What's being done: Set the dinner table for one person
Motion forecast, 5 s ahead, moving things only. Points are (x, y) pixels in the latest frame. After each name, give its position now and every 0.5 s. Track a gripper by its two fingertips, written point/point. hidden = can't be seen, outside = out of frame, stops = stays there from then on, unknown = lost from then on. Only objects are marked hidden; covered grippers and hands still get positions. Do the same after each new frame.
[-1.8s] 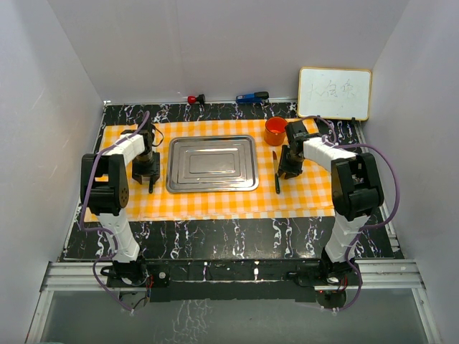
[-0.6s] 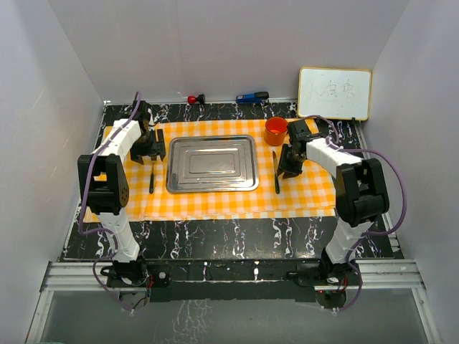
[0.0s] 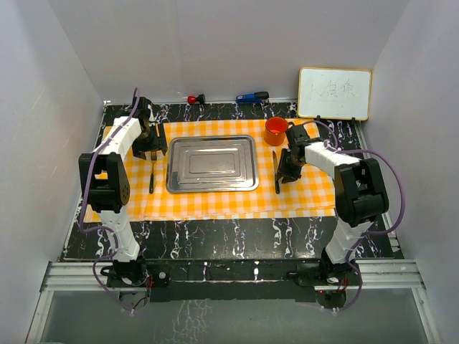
knife with dark handle: (276, 172) (276, 172) (277, 171) (275, 169) (273, 167) (270, 167) (268, 165) stops
robot's left gripper: (147, 158)/(164, 154) (147, 158)/(164, 154) (146, 158)/(164, 155) (147, 158)/(164, 154) (147, 161)/(165, 157) (148, 165)/(165, 161) stops
robot's right gripper: (277, 179)/(282, 181) (275, 181)/(280, 182) (275, 181)/(279, 182) (272, 177)/(276, 177) (272, 176)/(275, 177) (267, 176)/(271, 176) (267, 174)/(271, 174) (267, 173)/(271, 173) (268, 172)/(273, 172) (269, 170)/(275, 170) (263, 139)/(269, 139)

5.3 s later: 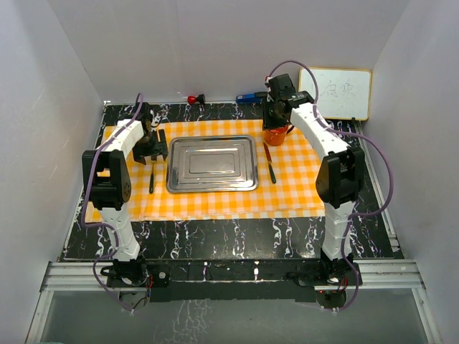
orange mug: (276, 131) (276, 131) (276, 131) (276, 131) (279, 132) (285, 133) (293, 133) stops
robot's right gripper: (264, 129)/(269, 128) (266, 133)/(272, 132) (267, 127)/(273, 126) (266, 131)/(272, 130) (269, 131)/(271, 131) (274, 130)/(276, 130) (282, 130)/(284, 129) (282, 129)/(286, 129) (283, 114)/(287, 114) (280, 163)/(285, 163) (270, 164)/(282, 164)

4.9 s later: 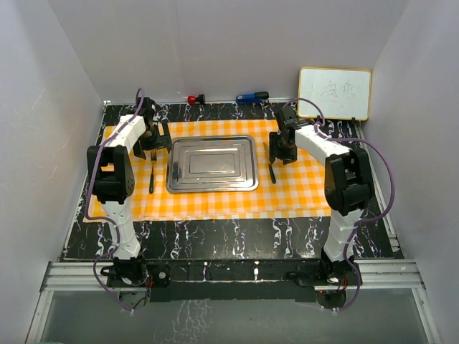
robot's left gripper: (146, 158)/(169, 152) (146, 159)/(168, 154) (145, 160)/(167, 155) (144, 161)/(167, 156) (143, 161)/(166, 156) (143, 161)/(166, 156) (142, 161)/(165, 157) (142, 161)/(165, 156) (126, 117)/(152, 112) (101, 144)/(121, 134) (114, 134)/(115, 133)
robot's right gripper: (272, 162)/(283, 163) (268, 169)/(280, 170) (268, 169)/(277, 170) (267, 170)/(274, 170) (266, 172)/(273, 173) (266, 172)/(273, 172) (266, 171)/(272, 172) (266, 169)/(276, 170) (279, 108)/(291, 109) (306, 124)/(308, 125) (336, 103)/(338, 103)

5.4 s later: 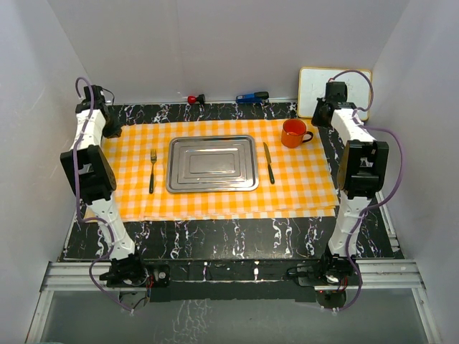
robot's left gripper: (119, 136)/(119, 135) (124, 144)/(125, 143) (127, 148)/(128, 148) (129, 161)/(130, 160) (130, 166)/(131, 165) (130, 169)/(130, 168) (123, 169)/(136, 161) (127, 172)/(129, 170) (127, 167)/(128, 167) (130, 157)/(131, 157) (131, 134)/(131, 134)
robot's right gripper: (314, 123)/(316, 124) (309, 124)/(311, 125) (307, 132)/(308, 133) (311, 145)/(313, 145) (316, 154)/(318, 154) (317, 161)/(319, 161) (318, 165)/(319, 166) (318, 169)/(319, 169) (319, 168)/(320, 169) (308, 164)/(310, 165) (300, 181)/(302, 182)

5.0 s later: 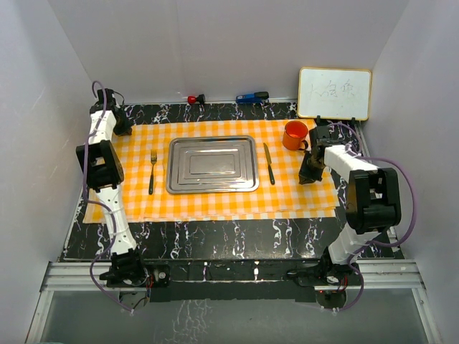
fork with dark handle: (152, 172) (152, 172) (152, 172) (153, 173) (152, 174) (151, 179) stops
robot's left gripper: (131, 133)/(131, 133) (133, 138)/(134, 137) (134, 140)/(134, 140) (133, 144)/(134, 143) (131, 146)/(134, 145) (128, 149)/(133, 146) (125, 148)/(131, 145) (127, 143)/(132, 141) (129, 140)/(134, 137) (128, 141)/(135, 137) (124, 145)/(137, 139)
robot's right gripper: (300, 182)/(302, 182) (301, 190)/(303, 190) (301, 192)/(303, 193) (302, 193)/(303, 194) (302, 192)/(303, 193) (301, 196)/(302, 197) (300, 200)/(302, 201) (300, 199)/(301, 200) (299, 200)/(300, 201) (295, 195)/(301, 199) (303, 181)/(309, 185)

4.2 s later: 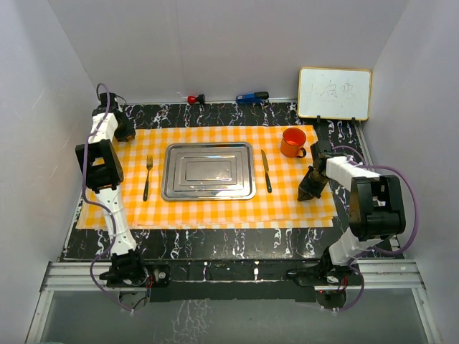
robot's left gripper: (129, 140)/(134, 137) (127, 143)/(137, 139) (119, 136)/(133, 130) (113, 149)/(127, 143) (118, 149)/(119, 149) (120, 145)/(121, 145) (125, 149)/(126, 149) (125, 150)/(126, 150) (126, 149)/(127, 149) stops
robot's right gripper: (299, 200)/(300, 201) (297, 194)/(303, 198) (303, 161)/(310, 164) (314, 130)/(316, 130) (315, 128)/(317, 128) (309, 134)/(310, 135) (308, 140)/(309, 140) (308, 142)/(309, 143) (308, 145)/(309, 146) stops

